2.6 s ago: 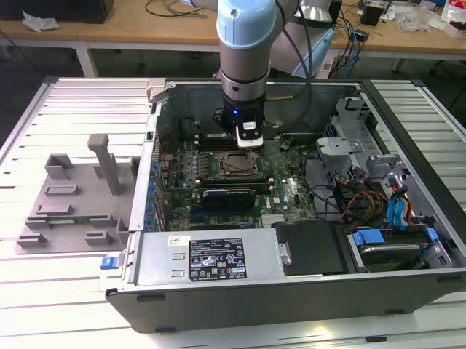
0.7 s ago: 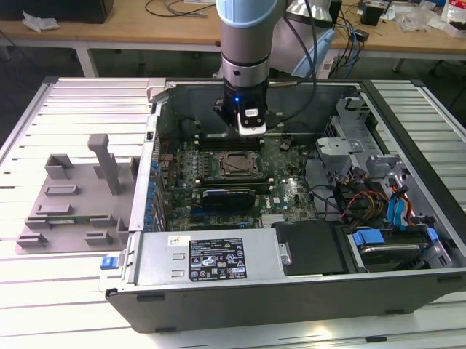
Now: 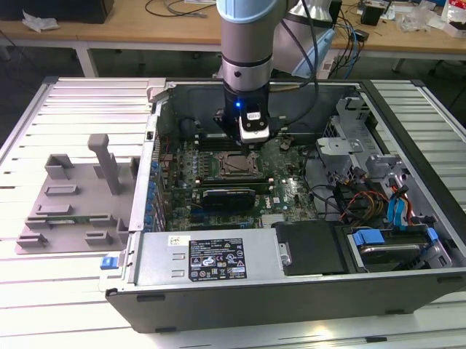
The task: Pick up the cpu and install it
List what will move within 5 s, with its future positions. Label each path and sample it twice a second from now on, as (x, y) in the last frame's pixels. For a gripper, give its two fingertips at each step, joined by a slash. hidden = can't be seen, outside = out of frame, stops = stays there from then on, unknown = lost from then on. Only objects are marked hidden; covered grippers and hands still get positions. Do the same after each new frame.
gripper: (247, 154)/(246, 154) (246, 157)/(246, 157) (245, 158)/(245, 158) (244, 160)/(244, 160) (240, 161)/(240, 161) (240, 155)/(240, 155) stops

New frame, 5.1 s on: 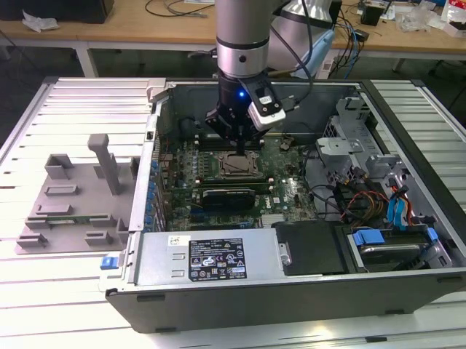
gripper: (241, 154)/(241, 154) (242, 157)/(241, 157) (242, 159)/(242, 159) (242, 161)/(242, 161) (241, 163)/(241, 163) (238, 168)/(238, 168) (236, 170)/(236, 170) (236, 170)/(236, 170) stops

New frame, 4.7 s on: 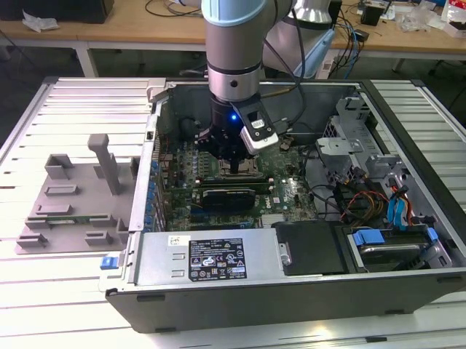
gripper: (235, 172)/(235, 172) (233, 173)/(233, 173) (228, 174)/(227, 174) (226, 176)/(226, 176) (226, 177)/(226, 177) (226, 175)/(225, 175) (226, 178)/(225, 178) (225, 176)/(225, 176) (224, 178)/(224, 178) (222, 176)/(222, 176) (219, 176)/(219, 176)

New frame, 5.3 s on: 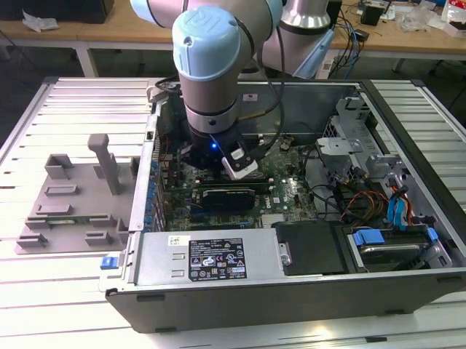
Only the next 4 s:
gripper: (218, 176)/(218, 176) (219, 174)/(218, 174) (220, 172)/(220, 172) (226, 172)/(226, 172) (235, 171)/(234, 171) (236, 167)/(235, 167) (236, 166)/(235, 166) (236, 163)/(236, 163) (241, 162)/(240, 162)

